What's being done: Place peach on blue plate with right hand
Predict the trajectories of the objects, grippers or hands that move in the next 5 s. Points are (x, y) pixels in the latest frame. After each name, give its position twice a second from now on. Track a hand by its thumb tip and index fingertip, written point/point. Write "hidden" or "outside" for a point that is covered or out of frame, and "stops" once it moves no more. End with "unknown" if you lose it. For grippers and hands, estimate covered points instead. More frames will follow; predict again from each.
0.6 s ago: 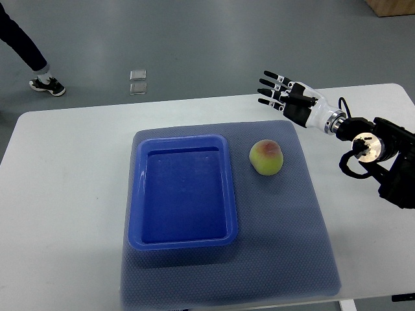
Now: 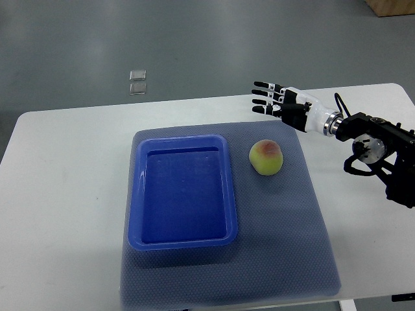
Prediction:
yellow-red peach: (267, 157) (267, 157) (267, 157) (266, 157) (264, 156) (249, 150) (209, 142) (189, 152) (189, 165) (192, 177) (193, 179)
black and white robot hand: (266, 112)/(253, 109) (268, 135)/(252, 116) (270, 158)/(250, 122) (276, 168)/(249, 132) (274, 172)/(248, 136) (259, 165)/(236, 134) (219, 158)/(194, 125) (201, 169)/(175, 136) (202, 163)/(181, 129) (206, 152)/(192, 117) (236, 128)/(235, 115)

